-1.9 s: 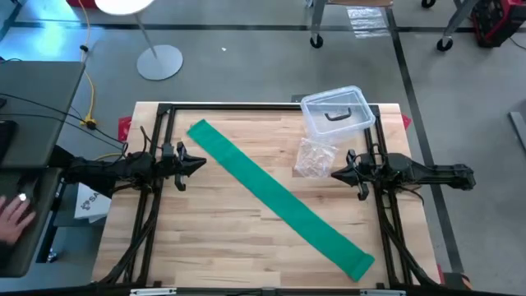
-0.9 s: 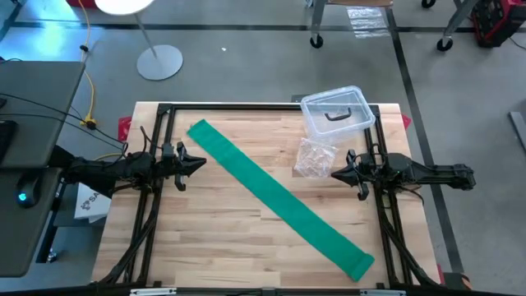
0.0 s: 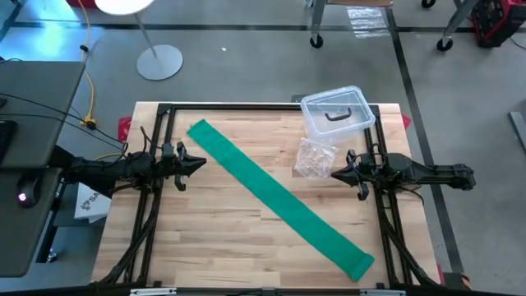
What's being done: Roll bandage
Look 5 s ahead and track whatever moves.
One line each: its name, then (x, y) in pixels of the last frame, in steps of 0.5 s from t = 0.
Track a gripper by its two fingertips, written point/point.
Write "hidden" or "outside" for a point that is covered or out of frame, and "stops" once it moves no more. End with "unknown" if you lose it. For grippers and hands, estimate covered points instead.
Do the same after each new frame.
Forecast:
robot's right gripper: (331, 175)/(331, 175) (340, 162)/(340, 162) (356, 150)/(356, 150) (368, 243)/(368, 243) (370, 262)/(376, 251) (378, 268)/(377, 253) (370, 277)/(366, 262) (369, 281)/(368, 268) (361, 288)/(362, 275) (357, 286)/(354, 271) (365, 292)/(359, 276)

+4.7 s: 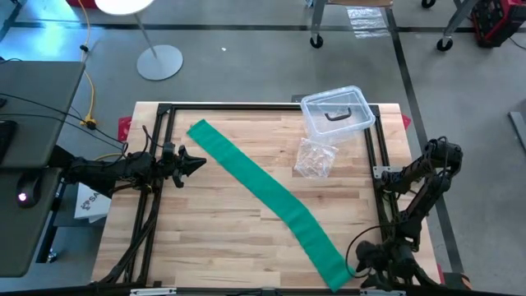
green bandage: (276, 201) (276, 201) (276, 201) (276, 202) (274, 201) (271, 200) (270, 199) (268, 198) (265, 193) (256, 179) (252, 170)
robot's left gripper: (206, 162)/(206, 163) (206, 162)/(206, 163) (206, 162)/(206, 163) (206, 162)/(206, 162) (206, 162)/(206, 162) (206, 162)/(206, 163) (206, 162)/(206, 163) (206, 162)/(206, 163) (198, 152)/(197, 152) (194, 142)/(194, 143) (229, 166)/(228, 168)
robot's right gripper: (362, 288)/(358, 274) (361, 289)/(355, 273) (359, 289)/(354, 273) outside/(351, 281) (341, 290)/(338, 274) (325, 286)/(323, 272) (314, 274)/(314, 264) (312, 275)/(312, 274) (321, 276)/(321, 276) (310, 215)/(310, 215) (311, 182)/(311, 182)

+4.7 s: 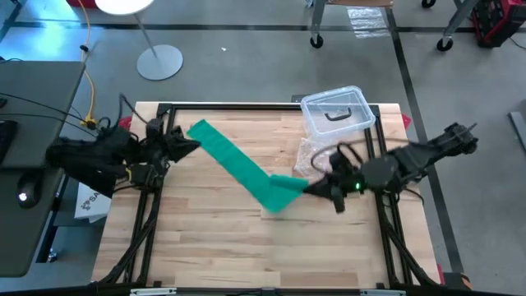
green bandage: (251, 171) (254, 169) (257, 166) (259, 165) (259, 165) (260, 166) (259, 166) (257, 167) (254, 166) (244, 164) (235, 161)
robot's left gripper: (204, 147)/(204, 148) (248, 173)/(248, 175) (257, 190)/(255, 191) (261, 178)/(260, 180) (273, 167)/(273, 183) (274, 171)/(276, 187) (282, 171)/(285, 187) (285, 179)/(286, 184) (266, 174)/(266, 175) (223, 150)/(223, 150) (234, 168)/(234, 168)
robot's right gripper: (304, 189)/(304, 189) (322, 189)/(322, 189) (327, 193)/(327, 193) (319, 175)/(319, 175) (316, 176)/(316, 176) (316, 178)/(316, 178) (315, 181)/(315, 181) (309, 191)/(309, 191) (309, 181)/(305, 172) (307, 179)/(303, 163) (300, 187)/(296, 166)

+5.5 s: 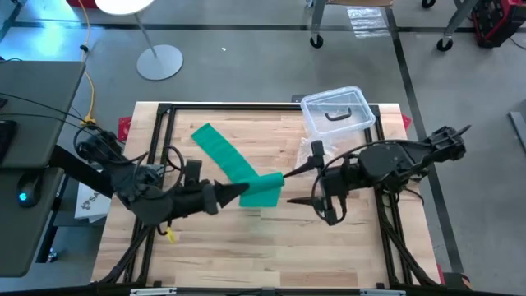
robot's left gripper: (248, 185)/(248, 185) (255, 184)/(255, 185) (262, 186)/(262, 186) (262, 184)/(263, 184) (262, 184)/(262, 184) (262, 184)/(262, 185) (262, 184)/(262, 184) (263, 184)/(263, 185) (266, 185)/(266, 186) (263, 186)/(262, 194) (246, 189)/(247, 206)
robot's right gripper: (288, 199)/(284, 177) (295, 201)/(290, 179) (297, 207)/(293, 183) (304, 203)/(300, 179) (302, 202)/(298, 178) (298, 197)/(295, 174) (300, 204)/(297, 179) (293, 200)/(293, 175) (290, 196)/(289, 176) (290, 185)/(290, 184) (294, 178)/(294, 178)

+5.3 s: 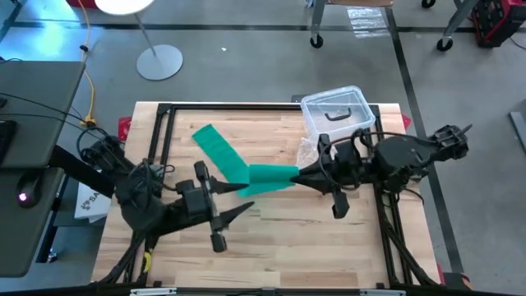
robot's left gripper: (247, 185)/(252, 201) (245, 178)/(251, 194) (242, 181)/(249, 197) (249, 190)/(254, 202) (248, 185)/(252, 194) (248, 188)/(252, 197) (253, 183)/(257, 191) (248, 185)/(253, 194) (249, 186)/(253, 194) (255, 184)/(258, 192) (254, 180)/(258, 188)

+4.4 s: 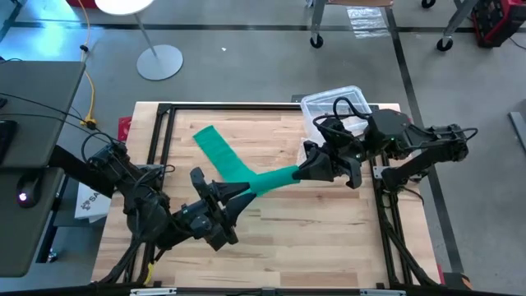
green bandage: (247, 169) (247, 169) (246, 168) (238, 157) (240, 166) (243, 166) (243, 166) stops
robot's left gripper: (254, 184)/(257, 192) (255, 180)/(259, 190) (252, 184)/(252, 185) (232, 164)/(232, 164) (239, 172)/(239, 172) (247, 170)/(247, 171) (247, 171)/(247, 171) (247, 174)/(247, 174) (247, 176)/(247, 176) (246, 177)/(247, 178) (246, 184)/(246, 184)
robot's right gripper: (292, 178)/(292, 178) (290, 176)/(290, 175) (289, 174)/(286, 171) (287, 179)/(282, 164) (299, 178)/(297, 159) (285, 184)/(284, 165) (286, 182)/(285, 163) (292, 189)/(288, 170) (289, 190)/(286, 172) (278, 189)/(276, 171) (280, 183)/(280, 182)

